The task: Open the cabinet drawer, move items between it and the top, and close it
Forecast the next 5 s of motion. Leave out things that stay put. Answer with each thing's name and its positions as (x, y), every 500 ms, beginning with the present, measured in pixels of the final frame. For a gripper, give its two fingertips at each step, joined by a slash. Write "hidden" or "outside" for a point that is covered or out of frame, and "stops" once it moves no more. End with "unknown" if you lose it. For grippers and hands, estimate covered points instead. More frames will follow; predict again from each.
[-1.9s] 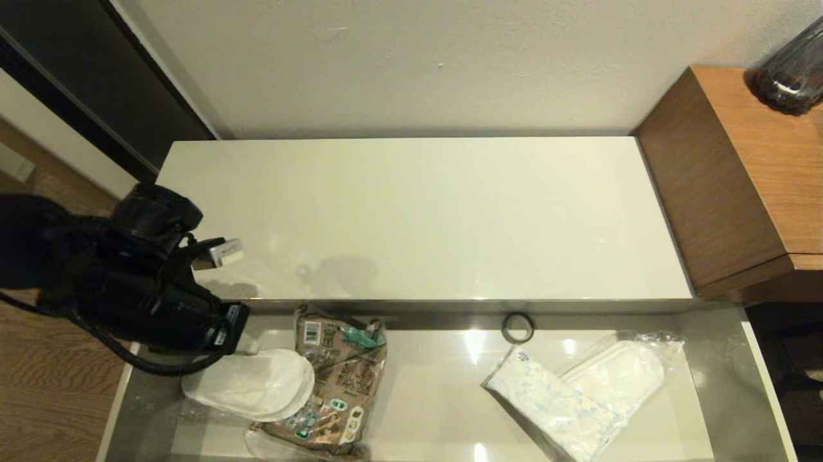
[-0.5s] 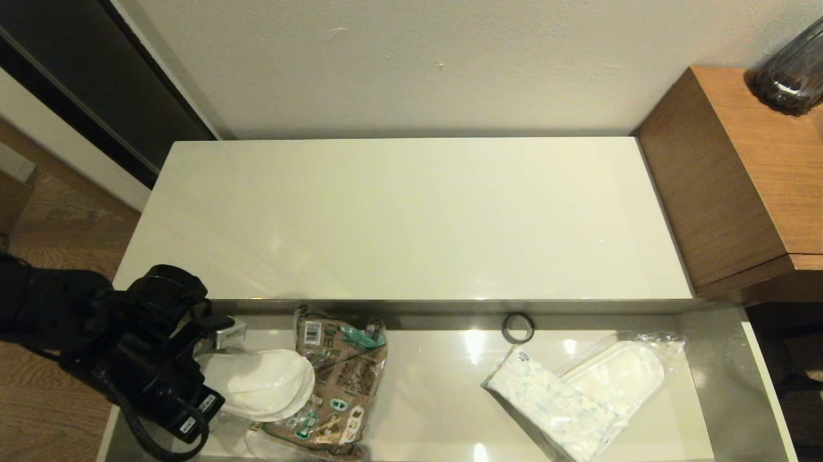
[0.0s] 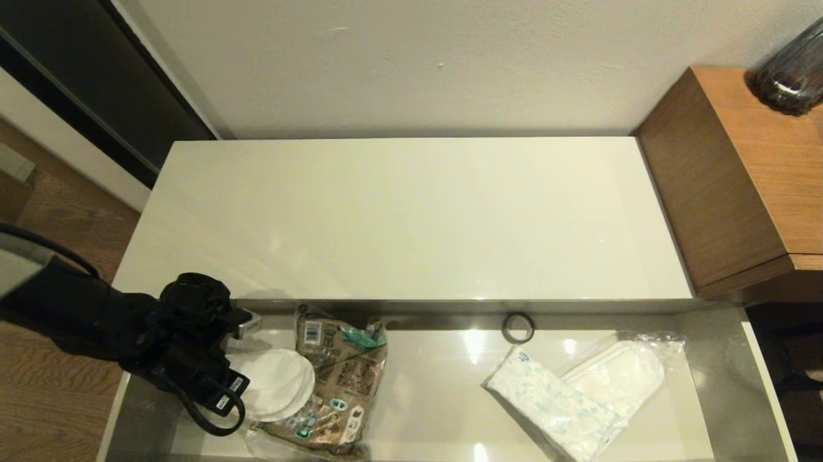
robot's left gripper: (246, 386)/(248, 387) (228, 396)/(251, 409) (222, 391)/(262, 414) (249, 359)/(289, 388) (264, 373)/(280, 385) (272, 373)/(273, 374) (262, 379)/(264, 381) (259, 377)/(277, 392) (295, 359)/(331, 383) (288, 361)/(332, 385) (284, 355)/(330, 378)

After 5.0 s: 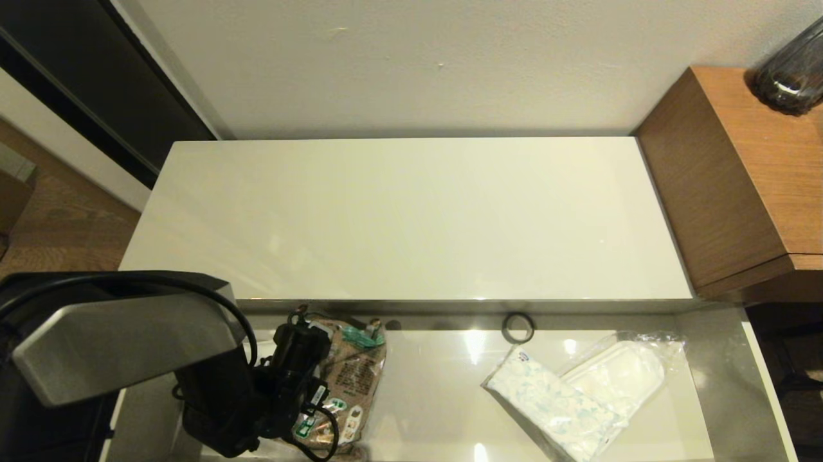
robot's left gripper: (284, 355)/(330, 378) (284, 365)/(322, 383) (298, 369)/(308, 374) (287, 367)/(296, 372) (264, 369)/(272, 374) (261, 403)/(264, 405) outside (296, 388)/(303, 390) (311, 356)/(349, 370) (297, 370)/(346, 386) (294, 376)/(345, 391)

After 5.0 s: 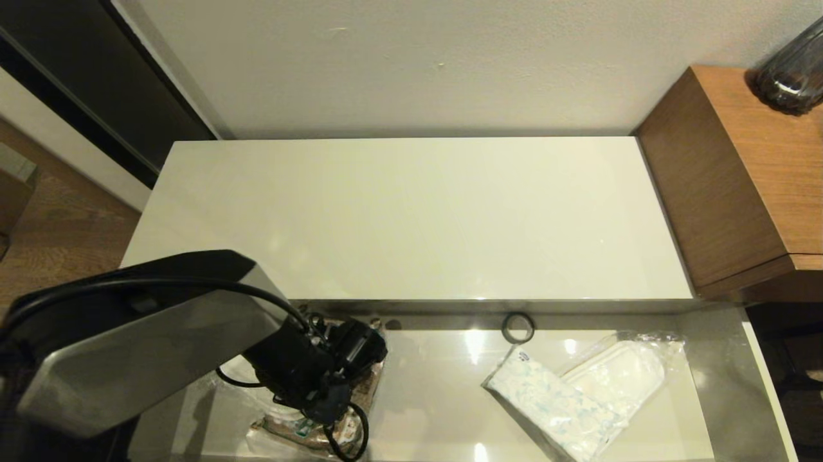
white slippers in plastic bag: (269, 373) (269, 373) (266, 372) (265, 371) (263, 369) (262, 365) (258, 360) (244, 352) (222, 337) (219, 301) (239, 257)
robot's left gripper: (294, 376)/(345, 391) (297, 363)/(347, 377) (280, 360)/(332, 373) (272, 377)/(326, 389) (271, 391)/(307, 399) (282, 389)/(285, 390) (273, 374)/(275, 375) (271, 386)/(273, 387) (246, 383)/(250, 384) (245, 324)/(249, 326) (301, 230)/(305, 232)

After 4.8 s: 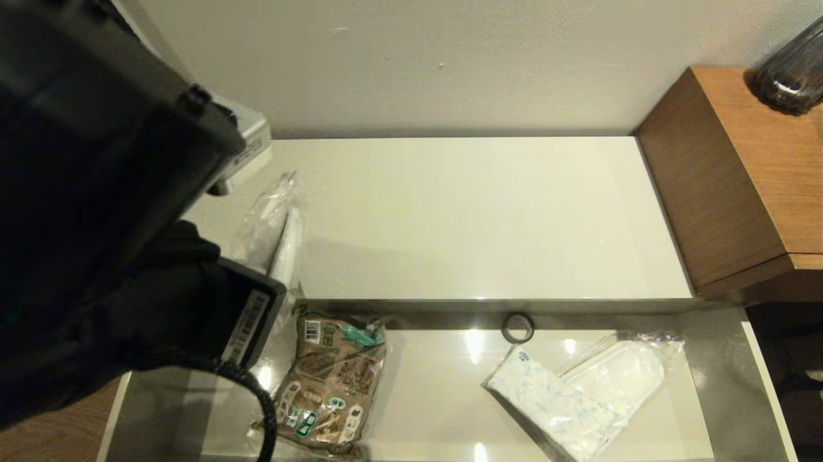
white slippers in plastic bag: (231, 267) (250, 242) (268, 218) (274, 207) stops
robot's left gripper: (276, 262)/(280, 264) (324, 208)/(328, 209) (332, 195)/(353, 203) (308, 196)/(356, 213) (263, 240)/(324, 271) (144, 263)/(149, 264) (23, 296)/(28, 295) outside outside outside outside

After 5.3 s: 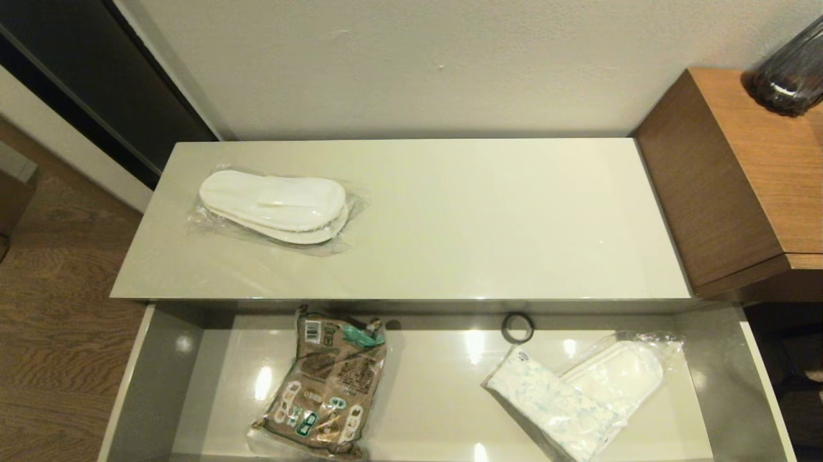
glossy white cabinet drawer: (444, 388) (444, 388) (444, 388) (444, 388) (444, 388) (444, 388) (444, 388) (444, 388) (444, 384) (444, 356) (443, 342)
robot's left gripper: outside outside outside outside outside outside outside outside outside (274, 432)/(276, 431) (293, 329)/(296, 328)

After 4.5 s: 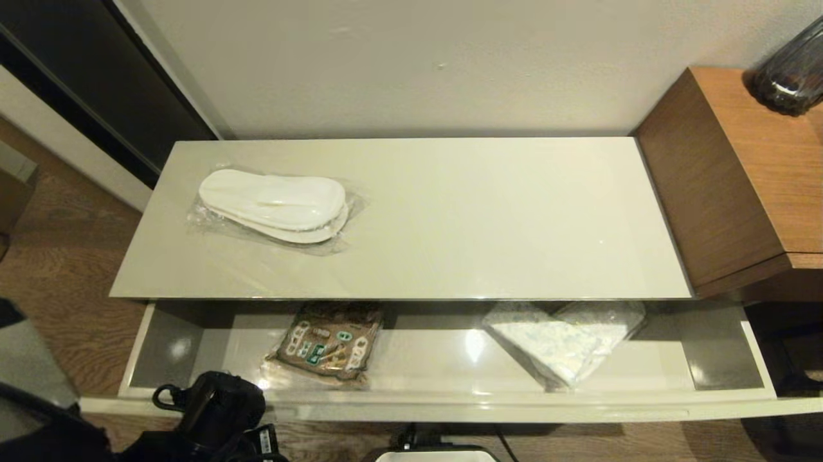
glossy white cabinet drawer: (444, 357) (443, 343) (442, 330) (441, 317) stops
robot's left gripper: (273, 435)/(275, 434) (294, 335)/(296, 334) (265, 313)/(267, 312) (139, 337)/(143, 336) outside outside outside outside stops

